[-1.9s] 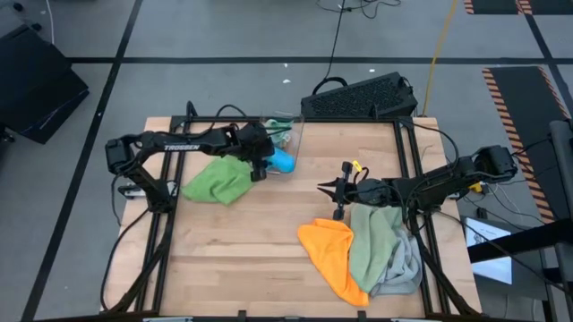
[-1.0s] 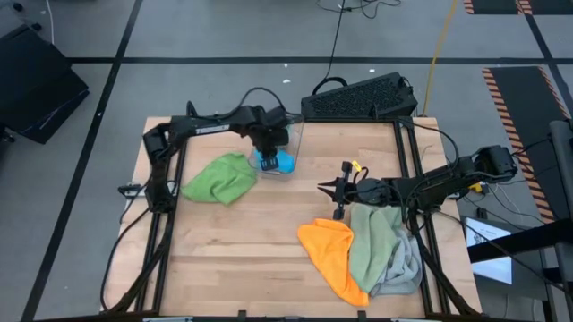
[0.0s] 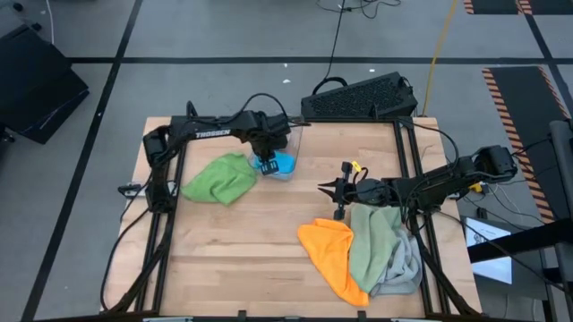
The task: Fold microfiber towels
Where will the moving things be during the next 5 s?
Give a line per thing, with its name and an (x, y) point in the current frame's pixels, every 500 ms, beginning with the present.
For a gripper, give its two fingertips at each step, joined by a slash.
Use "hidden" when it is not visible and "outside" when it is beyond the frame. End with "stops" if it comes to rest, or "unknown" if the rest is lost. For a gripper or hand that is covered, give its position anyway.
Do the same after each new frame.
green microfiber towel: (221, 180) (221, 180) (221, 180) (221, 180) (221, 180) (221, 180) (222, 179) (228, 178) (235, 184) (250, 204) (265, 225)
robot's left gripper: (268, 157)/(268, 157) (265, 164)/(265, 164) (267, 151)/(267, 151) (271, 128)/(272, 128) (275, 135)/(275, 135) (269, 130)/(272, 135) (251, 175)/(255, 182) (224, 183)/(233, 192) (238, 204)/(238, 205) (255, 229)/(256, 230) (262, 234)/(263, 236)
robot's right gripper: (318, 187)/(318, 185) (318, 187)/(318, 185) (318, 187)/(318, 185) (318, 187)/(318, 185) (318, 187)/(318, 185) (318, 188)/(318, 186) (319, 203)/(320, 201) (322, 219)/(322, 217) (320, 231)/(320, 229) (306, 235)/(306, 231) (285, 256)/(285, 245)

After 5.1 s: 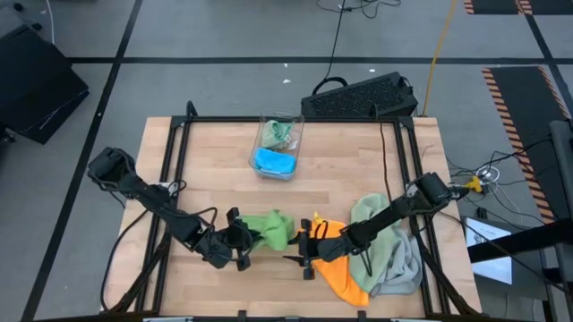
green microfiber towel: (268, 229) (269, 226) (264, 228) (266, 226) (268, 223) (271, 219) (272, 216) (273, 213) (272, 215) (271, 222) (271, 222)
robot's left gripper: (264, 235)/(264, 237) (266, 218)/(269, 226) (260, 217)/(267, 235) (267, 228)/(272, 240) (279, 234)/(284, 246) (283, 238)/(285, 246) (274, 210)/(283, 222) (276, 210)/(283, 219) (268, 236)/(268, 236) stops
robot's right gripper: (283, 255)/(282, 245) (277, 255)/(277, 254) (270, 230)/(270, 230) (266, 214)/(266, 213) (266, 205)/(266, 204) (269, 196)/(269, 195) (275, 206)/(275, 206) (277, 215)/(277, 215) (286, 228)/(286, 226) (301, 256)/(299, 244) (288, 249)/(288, 237)

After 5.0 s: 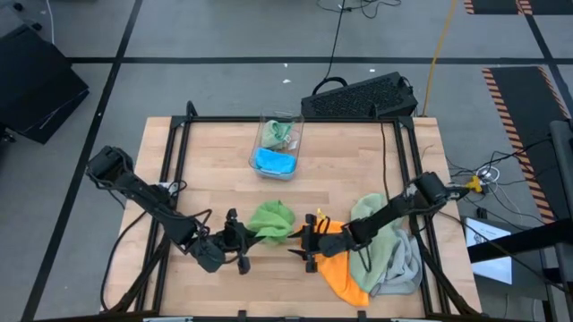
green microfiber towel: (271, 222) (271, 222) (279, 248) (288, 280) (285, 258) (282, 249) (280, 243) (279, 241) stops
robot's left gripper: (266, 236)/(266, 236) (266, 236)/(266, 237) (263, 263)/(263, 264) (245, 294)/(245, 295) (240, 248)/(241, 248) (235, 221)/(235, 221) (233, 213)/(233, 214) (232, 218)/(232, 219) (225, 219)/(227, 224) (224, 220)/(224, 220) (219, 208)/(219, 208)
robot's right gripper: (288, 249)/(288, 237) (281, 241)/(282, 234) (293, 240)/(293, 240) (325, 232)/(325, 232) (321, 209)/(321, 209) (313, 197)/(313, 197) (314, 191)/(314, 191) (318, 202)/(318, 202) (318, 202)/(318, 202) (318, 201)/(318, 201) (322, 192)/(322, 191)

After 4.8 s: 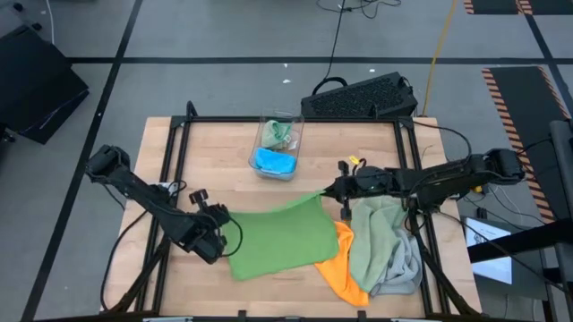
robot's left gripper: (221, 210)/(221, 210) (231, 219)/(231, 220) (236, 231)/(236, 231) (236, 240)/(236, 240) (240, 252)/(241, 253) (239, 252)/(240, 258) (232, 260)/(233, 265) (226, 225)/(232, 236) (226, 229)/(229, 238) (230, 237)/(230, 237) (220, 231)/(220, 231)
robot's right gripper: (319, 193)/(319, 193) (324, 196)/(324, 195) (330, 212)/(330, 212) (331, 228)/(331, 228) (335, 242)/(334, 241) (340, 252)/(337, 246) (342, 254)/(339, 249) (331, 237)/(329, 231) (319, 232)/(317, 226) (296, 228)/(295, 222) (269, 227)/(269, 221)

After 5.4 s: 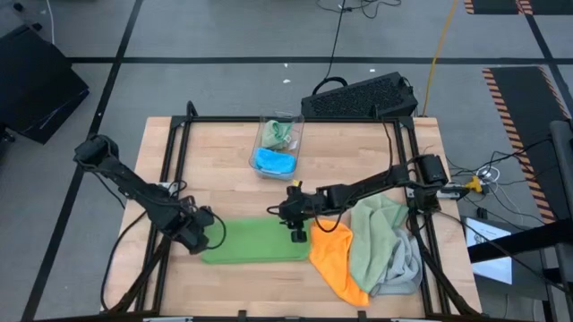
green microfiber towel: (254, 240) (244, 236) (250, 236) (257, 236) (262, 236) (268, 236) (272, 236) stops
robot's left gripper: (202, 225)/(202, 226) (191, 223)/(191, 223) (205, 232)/(205, 233) (238, 223)/(238, 223) (264, 223)/(264, 223) (282, 216)/(282, 217) (291, 226)/(291, 226) (292, 223)/(293, 224) (296, 220)/(296, 220) stops
robot's right gripper: (279, 222)/(279, 215) (291, 223)/(291, 211) (285, 224)/(284, 212) (274, 232)/(271, 218) (289, 231)/(287, 220) (299, 230)/(297, 223) (296, 231)/(295, 227) (294, 236)/(293, 232) (295, 243)/(295, 237) (293, 245)/(294, 234) (291, 245)/(294, 232)

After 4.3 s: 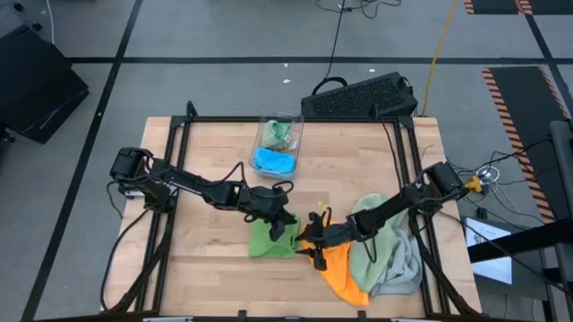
robot's left gripper: (296, 221)/(297, 222) (297, 217)/(297, 217) (296, 220)/(296, 221) (291, 220)/(291, 221) (293, 214)/(294, 220) (277, 217)/(279, 226) (256, 226)/(258, 232) (262, 223)/(264, 228) (264, 227)/(264, 228) (253, 229)/(253, 229) (241, 228)/(241, 229)
robot's right gripper: (294, 251)/(294, 240) (292, 247)/(295, 233) (288, 247)/(288, 246) (289, 248)/(289, 247) (296, 243)/(298, 234) (309, 255)/(309, 245) (299, 236)/(300, 225) (295, 228)/(296, 218) (304, 234)/(303, 223) (313, 232)/(312, 221) (314, 231)/(313, 220)

